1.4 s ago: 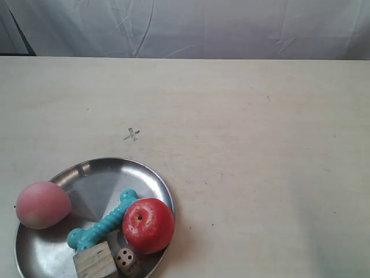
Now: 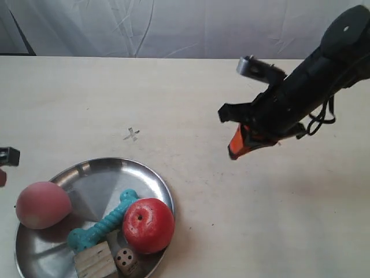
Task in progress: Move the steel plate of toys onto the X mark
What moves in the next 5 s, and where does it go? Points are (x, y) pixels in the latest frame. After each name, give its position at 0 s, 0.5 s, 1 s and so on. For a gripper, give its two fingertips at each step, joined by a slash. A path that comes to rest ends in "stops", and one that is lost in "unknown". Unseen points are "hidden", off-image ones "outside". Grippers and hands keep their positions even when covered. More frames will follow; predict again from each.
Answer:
robot's left gripper: (0, 179)/(1, 179) outside/(5, 225) outside/(10, 237) outside/(23, 243) outside/(33, 246) (10, 248)/(43, 238) (11, 246)/(44, 236) (20, 250)/(46, 242) (33, 244)/(40, 243) (33, 244)/(39, 242) (29, 221)/(36, 221)
robot's right gripper: (232, 151)/(232, 151) (181, 161)/(205, 163) (178, 180)/(195, 184) (159, 174)/(181, 176) (161, 172)/(184, 174) (164, 175)/(187, 176) (159, 195)/(181, 199) (152, 210)/(162, 211) (158, 215)/(162, 216) (156, 218)/(160, 219) (148, 231)/(151, 233)

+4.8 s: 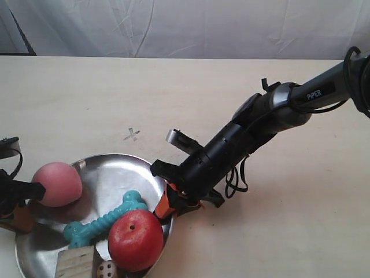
round steel plate of toys: (94, 222) (86, 224) (86, 183) (116, 126) (125, 136) (125, 142) (123, 146) stops
robot's left gripper: (31, 231)/(37, 230) (28, 213)/(34, 213) (27, 164)/(31, 163) (65, 122)/(68, 122) (75, 140)/(79, 140) (76, 136)/(80, 136) (57, 140)/(73, 140) (51, 132)/(55, 132) (10, 2)/(11, 2) outside outside
robot's right gripper: (152, 220)/(156, 222) (144, 241)/(147, 243) (142, 197)/(145, 200) (163, 124)/(165, 126) (172, 138)/(174, 140) (169, 137)/(180, 144) (175, 139)/(191, 149) (222, 123)/(224, 124) (252, 59)/(252, 59) (311, 91)/(311, 91) (317, 143)/(317, 143)

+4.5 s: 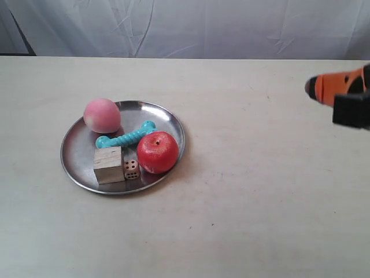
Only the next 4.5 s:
robot's right gripper: (311, 91)/(311, 91) (317, 143)/(317, 143) outside outside outside stops

